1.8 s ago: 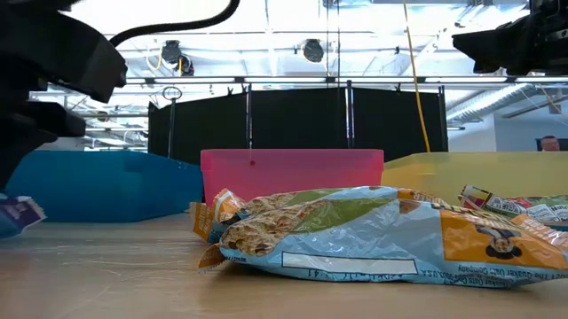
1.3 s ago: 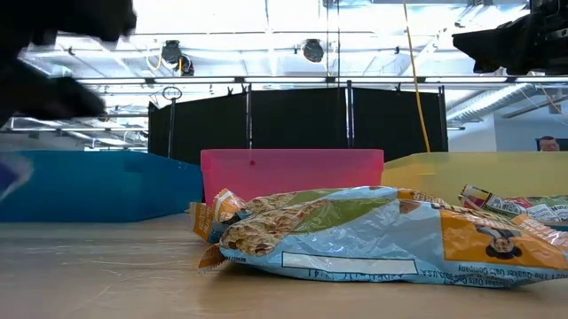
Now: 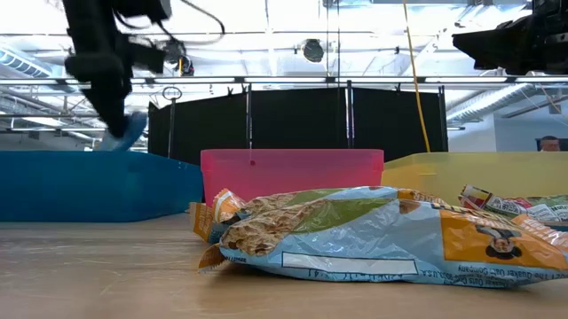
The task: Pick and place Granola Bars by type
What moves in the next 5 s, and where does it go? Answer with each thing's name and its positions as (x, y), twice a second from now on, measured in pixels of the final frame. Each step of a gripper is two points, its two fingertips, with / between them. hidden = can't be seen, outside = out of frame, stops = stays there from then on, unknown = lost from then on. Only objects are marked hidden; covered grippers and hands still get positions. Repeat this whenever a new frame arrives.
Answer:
green and red granola bar: (528, 211) (528, 211) (528, 211) (528, 211) (528, 211) (528, 211) (528, 211) (528, 211) (528, 211) (527, 197) (476, 116)
robot's left gripper: (121, 139)/(121, 139) (127, 186)/(126, 186) (147, 159)/(137, 157) (190, 13)/(189, 13) (141, 76)/(141, 76) (140, 83)/(140, 83) (144, 95)/(142, 95) (143, 96)/(142, 96) (141, 97)/(139, 96) (141, 97)/(139, 97) (139, 103)/(137, 102)
robot's right gripper: (458, 34)/(458, 34) (458, 34)/(458, 34) (458, 37)/(458, 37) (457, 39)/(457, 39) (456, 40)/(456, 40) outside (432, 34)/(430, 36) (521, 97)/(476, 106) outside/(541, 203) outside/(555, 212) (500, 85)/(493, 89)

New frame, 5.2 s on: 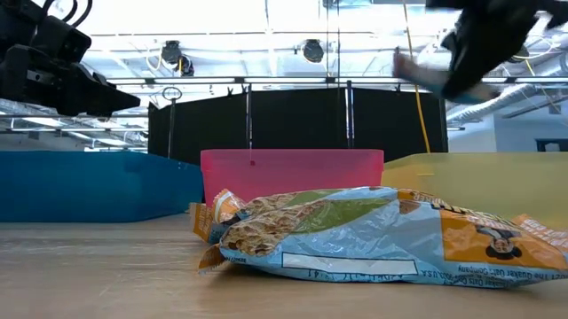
blue and orange Quaker granola bar: (389, 239) (389, 239) (389, 239) (389, 239) (389, 239) (389, 239) (389, 239) (388, 238) (387, 236) (386, 234) (394, 255)
blue and orange Quaker granola bar: (335, 219) (335, 219) (335, 219) (335, 219) (335, 219) (335, 219) (335, 219) (337, 219) (342, 218) (347, 218) (355, 218)
robot's left gripper: (139, 103)/(137, 102) (139, 103)/(137, 102) (139, 103)/(137, 103) (139, 103)/(137, 103) (140, 103)/(138, 103) (164, 41)/(163, 40) (225, 45)/(213, 36) (302, 107)/(276, 71) (304, 182)/(283, 172) (305, 206)/(292, 215) (294, 253)/(281, 263)
robot's right gripper: (446, 87)/(444, 87) (464, 167)/(463, 166) (471, 177)/(468, 176) (468, 160)/(461, 159) (400, 39)/(398, 43) (413, 68)/(412, 68) (412, 68)/(412, 68) (417, 58)/(417, 58) (417, 63)/(417, 63) stops

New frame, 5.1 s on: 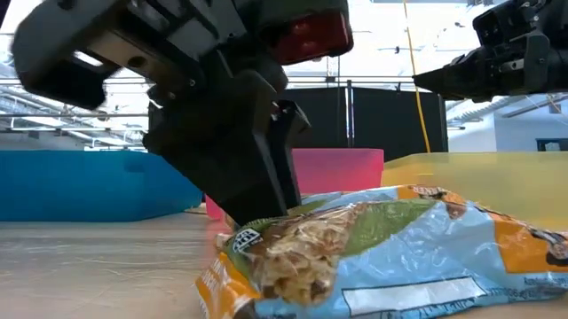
blue and orange Quaker granola bar: (357, 218) (319, 14) (297, 154) hidden hidden hidden hidden hidden hidden hidden hidden
robot's left gripper: (292, 241)/(278, 249) (296, 43)/(290, 37) (282, 161)/(281, 163) (277, 193)/(275, 196) (276, 143)/(265, 151) (188, 43)/(185, 40) (128, 84)/(128, 84) (130, 110)/(129, 109) (127, 113)/(125, 112) (127, 113)/(125, 112) (126, 120)/(124, 119)
robot's right gripper: (417, 67)/(417, 67) (417, 68)/(417, 68) (418, 74)/(418, 74) (418, 76)/(418, 76) (418, 77)/(418, 77) (418, 81)/(418, 81) (424, 87)/(424, 87) (393, 29)/(393, 29) (386, 10)/(362, 23) (489, 105)/(395, 114) (521, 220)/(414, 212)

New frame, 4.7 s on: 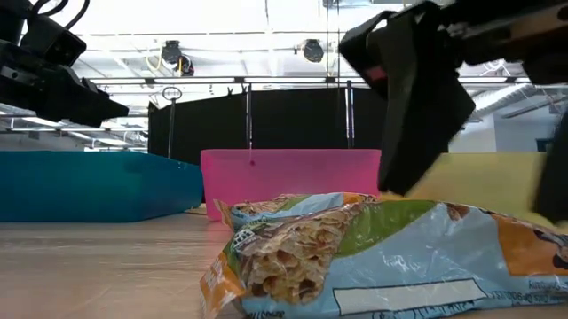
blue and orange Quaker granola bar: (398, 261) (387, 261) (357, 104) (320, 77) hidden hidden hidden hidden hidden hidden hidden
robot's left gripper: (127, 113)/(125, 113) (126, 125)/(124, 125) (126, 125)/(124, 124) (127, 123)/(125, 122) (127, 123)/(125, 123) (128, 122)/(127, 122) (129, 120)/(127, 120) (130, 115)/(129, 114) (156, 79)/(156, 78) (246, 89)/(244, 87) (323, 166)/(304, 171)
robot's right gripper: (492, 138)/(396, 141) (475, 220)/(403, 215) (388, 77)/(379, 82) (300, 47)/(299, 48) (313, 144)/(313, 144) (311, 170)/(311, 171) (312, 91)/(313, 97) (409, 7)/(408, 8) (426, 58)/(426, 58) (428, 62)/(428, 62) (428, 64)/(428, 64)

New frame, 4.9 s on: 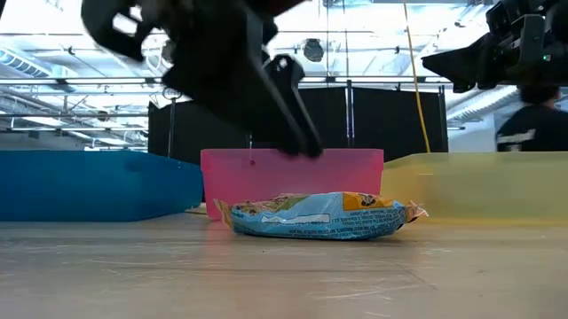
blue and orange Quaker granola bar: (319, 217) (319, 217) (319, 148) (237, 20) (169, 27) (197, 41) hidden hidden hidden hidden hidden
robot's left gripper: (321, 145)/(302, 142) (298, 219)/(276, 237) (285, 218)/(277, 221) (254, 11)/(246, 6) (163, 38)/(159, 34) (214, 63)/(214, 59) (282, 156)/(283, 155) (284, 197)/(285, 197) (249, 83)/(242, 75) (155, 76)/(154, 75) (131, 68)/(129, 67)
robot's right gripper: (428, 62)/(428, 62) (428, 66)/(428, 66) (428, 69)/(428, 69) (428, 71)/(428, 71) (428, 72)/(428, 72) (427, 70)/(427, 70) (427, 70)/(427, 70) (427, 70)/(427, 70) (427, 71)/(427, 71) (427, 74)/(427, 74) (426, 80)/(426, 80)

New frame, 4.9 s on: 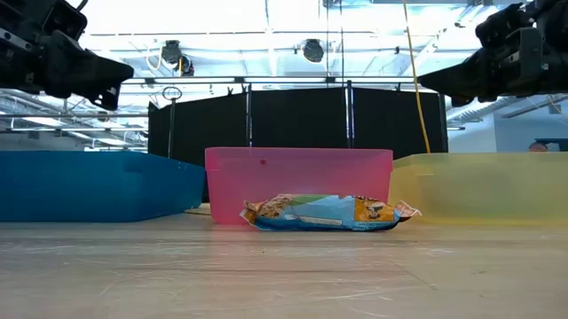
blue and orange Quaker granola bar: (328, 213) (328, 213) (328, 213) (328, 213) (328, 213) (341, 217) (323, 160) (288, 64) (293, 128) (302, 191) (302, 192)
robot's left gripper: (132, 68)/(130, 68) (130, 68)/(130, 68) (134, 68)/(128, 65) (132, 68)/(129, 66) (133, 69)/(128, 66) (132, 69)/(127, 66) (132, 70)/(126, 67) (131, 74)/(126, 71) (131, 74)/(126, 72) (131, 73)/(126, 71) (120, 46)/(119, 46)
robot's right gripper: (426, 80)/(426, 80) (408, 44)/(408, 44) (353, 65)/(352, 66) (370, 139)/(357, 137) (360, 178)/(350, 170) (390, 202)/(374, 198) (378, 187)/(372, 185) (312, 31)/(311, 32) (307, 157)/(306, 157) (307, 159)/(306, 159) (335, 69)/(334, 70)

